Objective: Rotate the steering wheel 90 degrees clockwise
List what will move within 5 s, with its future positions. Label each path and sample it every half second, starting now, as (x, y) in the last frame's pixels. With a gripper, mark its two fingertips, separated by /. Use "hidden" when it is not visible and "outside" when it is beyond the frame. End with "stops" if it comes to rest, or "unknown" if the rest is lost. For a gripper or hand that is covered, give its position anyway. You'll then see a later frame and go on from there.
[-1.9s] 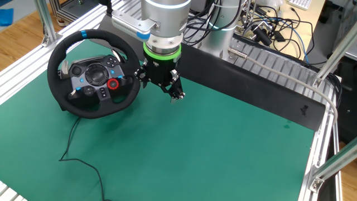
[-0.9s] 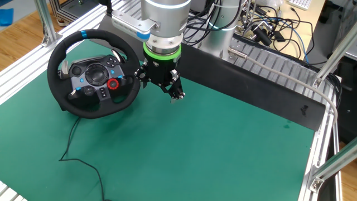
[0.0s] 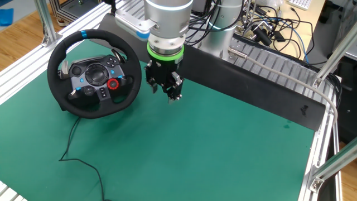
gripper: (172, 102)/(156, 91) (162, 97)/(160, 95) (150, 89)/(150, 89) (139, 76)/(139, 76) (127, 58)/(127, 58) (125, 54)/(125, 54) (124, 54)/(124, 54) (124, 55)/(124, 55) (124, 55)/(124, 55) (115, 48)/(114, 45) (102, 38)/(95, 29)

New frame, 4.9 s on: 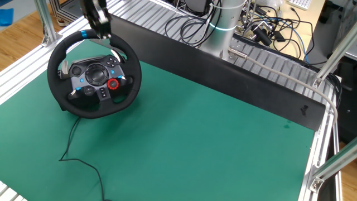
gripper: (102, 39)/(98, 33) (95, 29)/(85, 17) (94, 29)/(85, 18) (96, 32)/(87, 22) (95, 36)/(87, 27) (94, 41)/(86, 31) (96, 44)/(87, 34) (96, 44)/(89, 36) (96, 43)/(91, 37) (100, 43)/(95, 38) (108, 44)/(104, 38)

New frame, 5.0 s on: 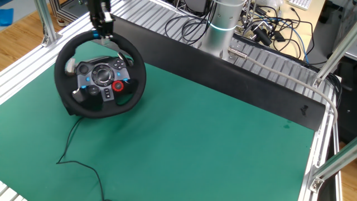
black gaming steering wheel: (100, 74) (104, 75) (105, 75) (105, 75) (105, 74) (105, 74) (105, 74) (105, 74) (106, 75) (108, 76) (109, 78)
gripper: (109, 43)/(105, 38) (115, 46)/(111, 40) (123, 53)/(120, 47) (125, 51)/(120, 42) (125, 46)/(113, 29) (110, 45)/(96, 28) (108, 45)/(94, 30) (105, 44)/(98, 36) (110, 43)/(106, 38) (117, 45)/(113, 40) (124, 51)/(121, 46)

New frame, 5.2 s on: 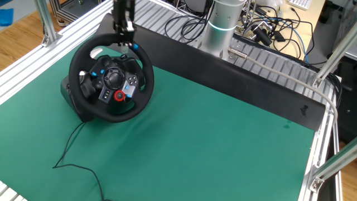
gripper: (127, 53)/(124, 48) (131, 57)/(129, 54) (133, 58)/(132, 53) (136, 60)/(129, 46) (138, 51)/(127, 32) (129, 47)/(116, 28) (120, 47)/(108, 31) (118, 47)/(109, 36) (122, 47)/(119, 43) (128, 52)/(125, 48) (130, 54)/(127, 48)

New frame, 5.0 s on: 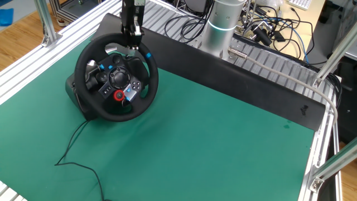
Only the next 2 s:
gripper: (130, 53)/(128, 49) (133, 51)/(127, 41) (140, 46)/(128, 27) (141, 45)/(128, 25) (132, 54)/(121, 35)

